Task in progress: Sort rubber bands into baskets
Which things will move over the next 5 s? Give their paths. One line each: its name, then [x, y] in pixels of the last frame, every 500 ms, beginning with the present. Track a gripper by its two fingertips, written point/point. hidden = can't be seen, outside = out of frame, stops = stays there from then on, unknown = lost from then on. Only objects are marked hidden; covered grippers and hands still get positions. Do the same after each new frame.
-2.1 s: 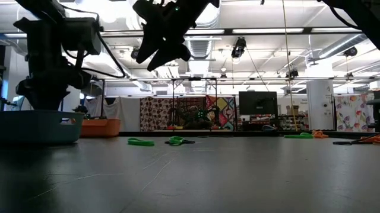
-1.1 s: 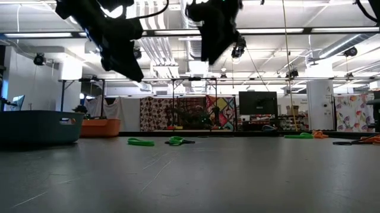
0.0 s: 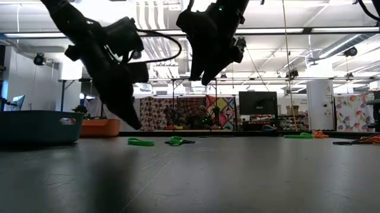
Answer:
green rubber band: [141, 142] [141, 142] [135, 138] [121, 128] [106, 118] hidden hidden hidden hidden hidden hidden
left gripper: [137, 130]/[141, 126] [135, 138]/[139, 136] [129, 137]/[132, 136] [116, 123]/[119, 122] [104, 108]/[106, 108] [59, 113]/[62, 113] [35, 121]/[40, 120] [41, 120]/[50, 118] [100, 100]/[106, 95] [148, 109]/[158, 102] [159, 135]/[173, 131]
right gripper: [192, 81]/[204, 85] [192, 81]/[204, 85] [192, 81]/[204, 85] [192, 81]/[204, 85] [193, 82]/[204, 85] [187, 80]/[198, 82] [185, 78]/[195, 80] [192, 74]/[202, 75] [229, 62]/[237, 63] [260, 66]/[267, 69] [274, 67]/[281, 71]

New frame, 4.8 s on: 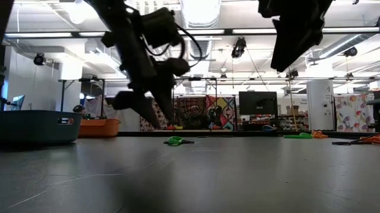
green rubber band: [176, 141] [170, 139] [180, 141] [180, 141] [179, 140] [178, 141] [165, 133] [115, 101] [52, 97] hidden hidden
left gripper: [158, 128]/[172, 123] [161, 144]/[175, 143] [176, 134]/[189, 133] [181, 137]/[195, 134] [183, 140]/[192, 139] [185, 144]/[190, 144] [171, 134]/[174, 134] [123, 101]/[126, 100] [62, 99]/[67, 97] [41, 121]/[53, 120] [38, 126]/[52, 125]
right gripper: [273, 68]/[280, 72] [277, 65]/[282, 70] [278, 65]/[283, 70] [278, 65]/[283, 70] [278, 65]/[283, 70] [278, 65]/[283, 70] [278, 65]/[283, 70] [275, 63]/[279, 68] [266, 60]/[271, 64] [280, 71]/[289, 73] [287, 107]/[300, 107]

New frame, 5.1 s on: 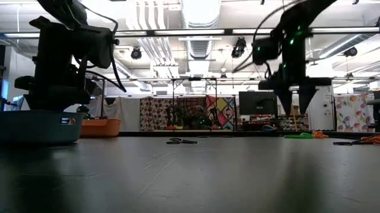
green rubber band: [299, 137] [299, 137] [299, 137] [299, 135] [299, 133] [259, 122] [185, 128] [179, 138] stops
left gripper: [38, 127]/[52, 125] [38, 127]/[52, 125] [38, 123]/[46, 122] [48, 112]/[57, 110] [58, 101]/[67, 97] [95, 89]/[104, 85] [87, 91]/[96, 88] [87, 91]/[96, 88] [132, 83]/[137, 78] [168, 112]/[172, 108] [178, 133]/[182, 129]
right gripper: [288, 116]/[302, 115] [281, 133]/[297, 131] [284, 138]/[288, 138] [285, 134]/[288, 134] [285, 130]/[288, 130] [248, 118]/[251, 118] [180, 124]/[183, 124] [170, 128]/[181, 128] [218, 77]/[230, 76] [255, 73]/[268, 70] [276, 88]/[289, 84]

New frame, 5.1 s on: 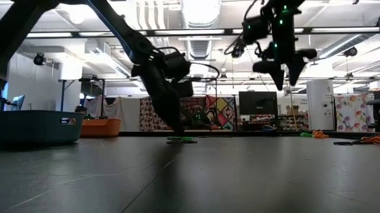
green rubber band: [179, 138] [179, 138] [175, 130] [142, 103] [79, 89] [44, 99] hidden hidden hidden hidden hidden
green rubber band: [306, 135] [306, 135] [306, 135] [306, 135] [306, 135] [306, 135] [306, 135] [306, 135] [302, 134] [269, 132] [228, 130]
left gripper: [180, 137]/[184, 133] [181, 140]/[184, 138] [176, 130]/[179, 129] [143, 100]/[145, 100] [81, 87]/[84, 86] [43, 106]/[47, 105] [28, 120]/[35, 120] [26, 121]/[36, 121] [45, 111]/[51, 111] [51, 109]/[57, 109] [54, 109]/[59, 109]
right gripper: [280, 91]/[293, 86] [282, 111]/[297, 108] [291, 126]/[307, 124] [288, 130]/[304, 129] [289, 133]/[305, 133] [289, 133]/[305, 133] [288, 133]/[304, 133] [288, 137]/[304, 136] [294, 138]/[300, 138] [262, 133]/[266, 133] [222, 127]/[225, 128]

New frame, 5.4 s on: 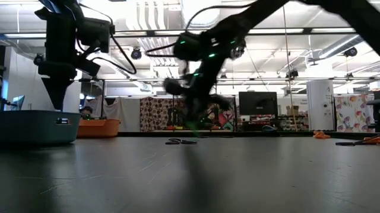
green rubber band: [195, 128] [181, 136] [178, 137] [178, 137] [178, 137] [179, 137] [179, 137] [180, 137] [178, 137] [153, 120] [113, 92]
left gripper: [56, 109]/[61, 109] [84, 106]/[88, 105] [116, 109]/[123, 103] [135, 113]/[142, 107] [150, 116]/[157, 111] [160, 125]/[165, 120] [170, 133]/[174, 130] [175, 138]/[179, 137] [174, 139]/[177, 138] [150, 121]/[153, 120] [113, 91]/[116, 90]
right gripper: [189, 122]/[192, 123] [175, 125]/[184, 126] [191, 91]/[203, 90] [218, 66]/[227, 63] [230, 66]/[239, 63] [227, 64]/[237, 62] [225, 62]/[236, 61] [225, 61]/[236, 61] [230, 63]/[240, 62] [255, 83]/[265, 80] [294, 114]/[301, 109]

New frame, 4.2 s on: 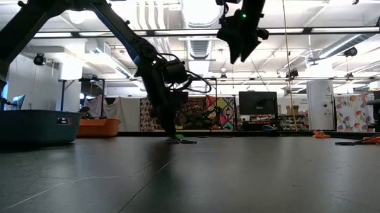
green rubber band: [176, 137] [137, 109] [105, 87] hidden hidden hidden hidden hidden hidden hidden hidden
green rubber band: hidden hidden hidden hidden hidden hidden hidden hidden [244, 108] [203, 111] [167, 126]
orange rubber band: [374, 140] [374, 140] [374, 140] [374, 140] [374, 140] [374, 140] [374, 140] [334, 136] [268, 130] [228, 134] [218, 138]
left gripper: [172, 138]/[175, 138] [135, 109]/[138, 108] [99, 88]/[102, 87] [68, 104]/[74, 103] [37, 120]/[46, 120] [25, 127]/[34, 126] [27, 123]/[37, 123] [36, 116]/[45, 115] [49, 107]/[56, 106] [55, 94]/[62, 92] [58, 84]/[65, 79]
right gripper: [232, 64]/[243, 62] [271, 95]/[279, 92] [305, 121]/[312, 116] [320, 124]/[332, 117] [335, 128]/[352, 119] [352, 134]/[370, 127] [368, 139]/[378, 135] [333, 128]/[339, 127] [268, 110]/[271, 110] [201, 105]/[204, 105] [164, 119]/[168, 120]

